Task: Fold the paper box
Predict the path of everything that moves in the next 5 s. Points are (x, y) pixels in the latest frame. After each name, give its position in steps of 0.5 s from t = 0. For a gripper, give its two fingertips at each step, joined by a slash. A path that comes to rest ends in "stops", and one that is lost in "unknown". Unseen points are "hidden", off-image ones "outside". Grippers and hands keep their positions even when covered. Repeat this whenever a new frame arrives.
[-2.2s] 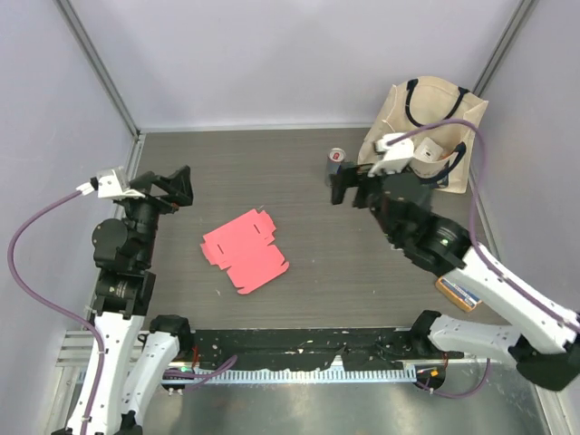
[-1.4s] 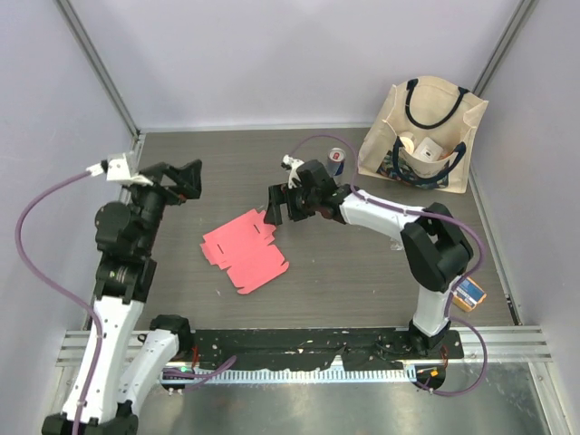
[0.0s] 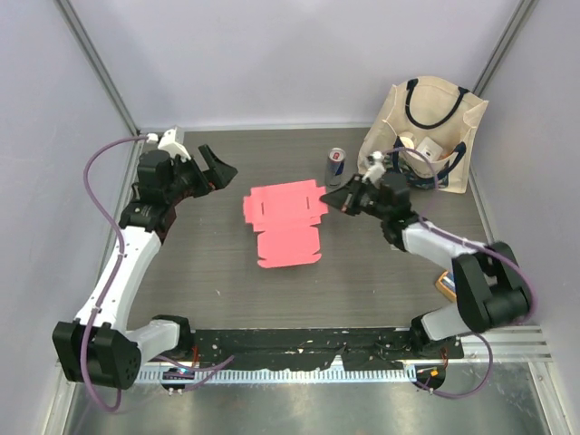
pink paper box: (286, 221) (311, 208) (309, 204) (302, 211) (304, 221) (306, 233) (309, 245) (306, 249) (301, 254) (297, 257) (295, 257)
robot's left gripper: (211, 178)/(235, 170) (251, 184)/(263, 174) (271, 188)/(278, 184) (276, 186)/(276, 186) (282, 195)/(282, 195) (293, 213)/(293, 213) (289, 214)/(291, 216) (275, 194)/(283, 201) (278, 197)/(285, 201) stops
robot's right gripper: (320, 200)/(320, 200) (355, 191)/(356, 191) (354, 188)/(354, 188) (347, 194)/(352, 198) (351, 177)/(368, 173) (310, 208)/(317, 201) (311, 208)/(311, 208) (305, 216)/(305, 216) (300, 221)/(300, 220) (297, 218)/(297, 218) (295, 220)/(295, 219)

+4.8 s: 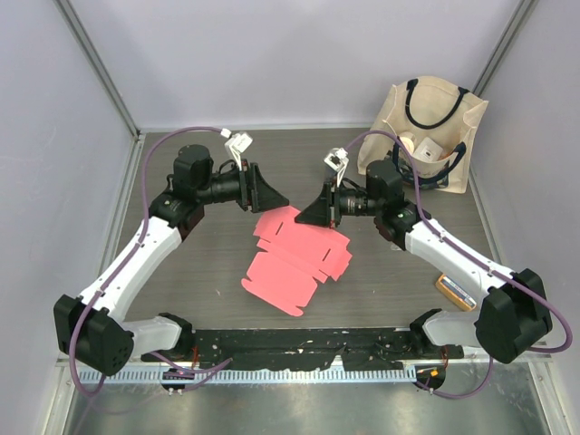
pink paper box: (295, 258) (293, 254) (287, 254) (289, 249) (301, 231) (306, 224) (305, 224) (304, 223) (305, 224) (302, 228) (301, 235)
robot's left gripper: (281, 197)/(289, 201) (286, 200)/(291, 204) (289, 200)/(294, 204) (277, 195)/(286, 200) (267, 190)/(280, 195) (272, 196)/(282, 200) (280, 196)/(284, 198) (283, 197)/(287, 200) (288, 201)/(291, 203) (288, 205)/(293, 207) (263, 190)/(277, 196)
robot's right gripper: (296, 219)/(296, 219) (294, 214)/(294, 214) (289, 209)/(289, 209) (294, 209)/(295, 209) (328, 184)/(329, 184) (326, 185)/(326, 185) (324, 186)/(324, 186) (324, 185)/(324, 185) (321, 187)/(321, 187) (320, 189)/(320, 189) (318, 202)/(318, 202)

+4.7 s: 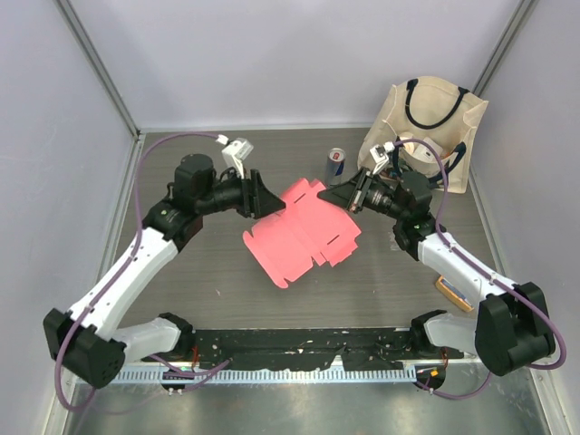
pink paper box: (302, 232) (300, 238) (297, 243) (295, 248) (295, 252) (294, 255) (296, 256) (297, 258) (290, 262) stops
robot's left gripper: (276, 199)/(285, 204) (272, 199)/(283, 203) (273, 203)/(286, 209) (269, 198)/(282, 206) (269, 204)/(279, 210) (276, 211)/(276, 211) (277, 211)/(277, 211) (263, 202)/(283, 207) (254, 241)/(268, 229) (275, 231)/(281, 220) (282, 236)/(286, 228)
robot's right gripper: (319, 195)/(319, 195) (314, 206)/(314, 206) (307, 209)/(307, 209) (300, 210)/(301, 209) (295, 210)/(295, 210) (300, 220)/(301, 220) (307, 225)/(308, 225) (307, 230)/(307, 230) (301, 237)/(302, 237) (296, 240)/(296, 239) (293, 241)/(294, 240)

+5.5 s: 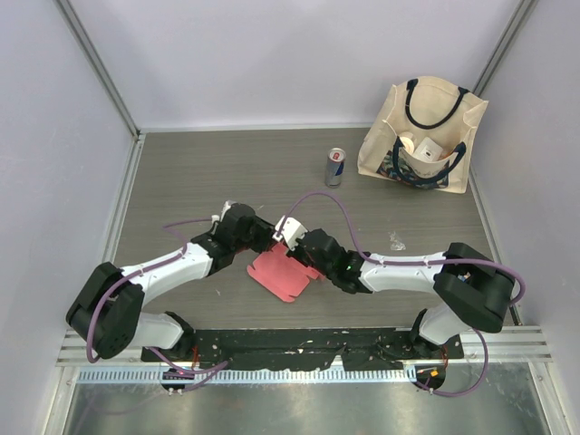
robot's left gripper: (283, 234)/(285, 230) (282, 235)/(284, 231) (283, 234)/(283, 234) (277, 235)/(277, 235) (273, 235)/(273, 235) (272, 233)/(272, 233) (272, 234)/(272, 233) (272, 235)/(272, 235) stops
robot's right gripper: (293, 241)/(293, 241) (293, 242)/(293, 241) (292, 245)/(298, 238) (290, 231)/(311, 227) (300, 245)/(310, 255) (286, 242)/(295, 253) (288, 261)/(298, 269) (290, 249)/(296, 262) (296, 235)/(298, 245) stops

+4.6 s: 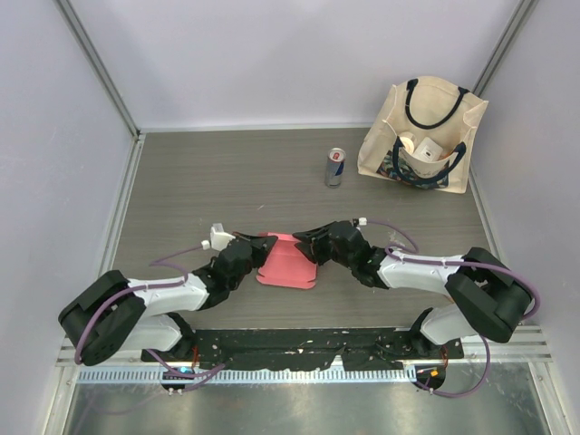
pink paper box: (287, 261) (289, 262) (293, 263) (298, 263) (301, 261) stops
robot's left gripper: (275, 237)/(275, 237) (275, 239)/(275, 239) (278, 240)/(278, 240) (274, 248)/(277, 243) (244, 256)/(255, 250) (248, 250)/(266, 248) (257, 245)/(272, 244) (270, 242)/(274, 242) (278, 246)/(279, 246) stops
robot's right gripper: (295, 235)/(297, 243) (296, 236)/(299, 245) (300, 235)/(303, 242) (301, 237)/(301, 238) (308, 236)/(308, 237) stops

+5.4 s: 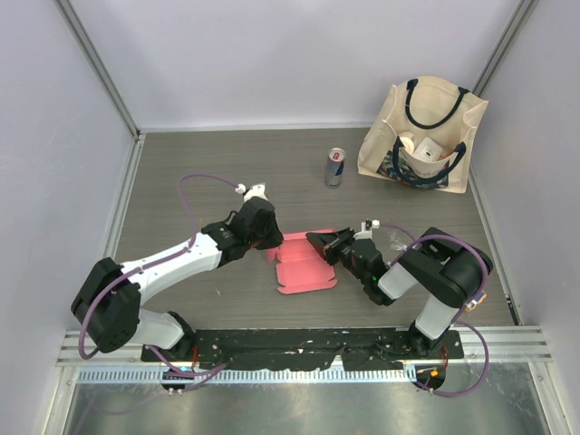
robot's left gripper: (280, 237)/(282, 237) (268, 232)/(284, 229) (255, 253)/(270, 251) (272, 255)/(274, 255) (278, 256)/(285, 254) (262, 262)/(271, 261) (249, 261)/(264, 261) (263, 253)/(278, 255) (269, 251)/(282, 254) (274, 249)/(278, 249) (275, 246)/(275, 246)

